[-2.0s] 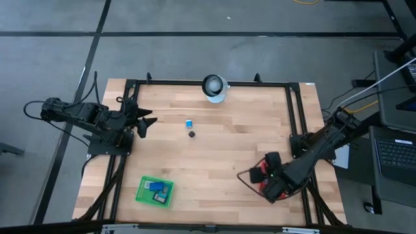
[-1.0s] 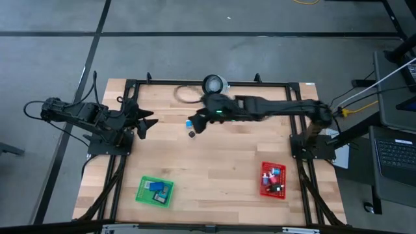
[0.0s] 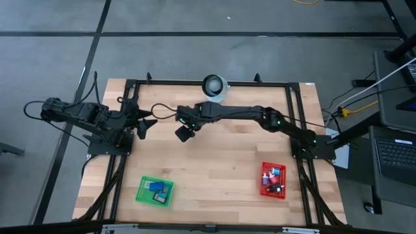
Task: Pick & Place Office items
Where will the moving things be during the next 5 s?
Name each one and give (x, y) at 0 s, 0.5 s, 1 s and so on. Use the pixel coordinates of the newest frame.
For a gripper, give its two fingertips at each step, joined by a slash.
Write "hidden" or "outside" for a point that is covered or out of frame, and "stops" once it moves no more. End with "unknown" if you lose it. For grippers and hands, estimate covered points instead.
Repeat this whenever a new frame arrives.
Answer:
small black bottle: (192, 134) hidden hidden hidden hidden hidden hidden hidden hidden hidden (278, 191)
robot's left gripper: (153, 114)/(158, 120) (153, 114)/(158, 121) (153, 113)/(158, 120) (152, 113)/(157, 120) (150, 100)/(154, 106) (137, 95)/(141, 100) stops
robot's right gripper: (186, 133)/(193, 126) (187, 137)/(194, 131) (189, 141)/(196, 135) (190, 138)/(193, 135) (186, 117)/(190, 115) (190, 97)/(194, 94) (236, 115)/(240, 111) (263, 173)/(266, 168) (271, 186)/(275, 182) (268, 187)/(278, 179) (223, 151)/(231, 148)

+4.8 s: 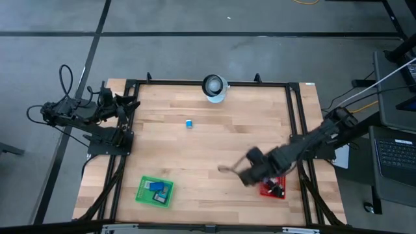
robot's right gripper: (249, 175)/(259, 169) (197, 120)/(203, 120) (181, 124)/(189, 122) (187, 122)/(195, 119) (184, 125)/(192, 123) (185, 126)/(193, 124) (183, 124)/(191, 122) (186, 125)/(192, 123) (186, 124)/(191, 123) (181, 118)/(185, 117) (205, 134)/(209, 130)

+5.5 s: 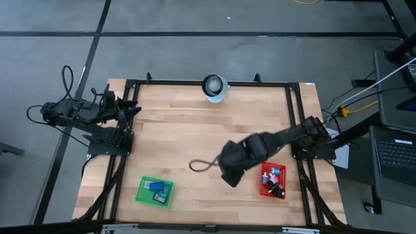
small blue bottle: hidden hidden hidden (258, 149) (268, 141) (270, 138) (273, 136) (276, 163) (272, 170) (268, 172) (268, 171)
robot's left gripper: (138, 102)/(142, 108) (139, 103)/(142, 108) (139, 103)/(142, 108) (138, 104)/(142, 109) (137, 105)/(141, 109) (136, 103)/(141, 106) (136, 103)/(140, 103) (135, 102)/(139, 102) (136, 103)/(140, 104) (135, 104)/(140, 105) (138, 96)/(133, 103)
robot's right gripper: (236, 169)/(240, 164) (258, 179)/(263, 175) (258, 170)/(263, 170) (256, 154)/(260, 153) (264, 144)/(268, 142) (272, 126)/(275, 121) (273, 141)/(272, 135) (280, 170)/(277, 165) (275, 172)/(274, 168) (275, 175)/(273, 167) (263, 173)/(264, 167)

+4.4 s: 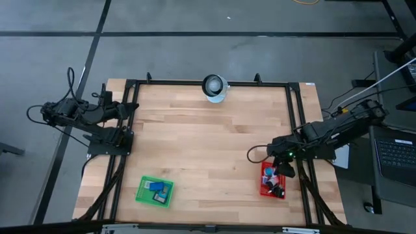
robot's left gripper: (135, 104)/(140, 105) (140, 98)/(138, 103) (138, 94)/(136, 102) (129, 103)/(122, 115) (132, 114)/(125, 126) (146, 125)/(139, 135) (158, 136)/(152, 144) (162, 148)/(157, 156) (164, 150)/(160, 158) stops
robot's right gripper: (275, 175)/(273, 167) (269, 177)/(269, 171) (251, 142)/(254, 139) (267, 126)/(264, 113) (278, 130)/(276, 119) (277, 134)/(274, 123) (272, 139)/(269, 130) (264, 149)/(262, 139) (263, 153)/(260, 144) (265, 161)/(261, 151) (266, 161)/(261, 151)

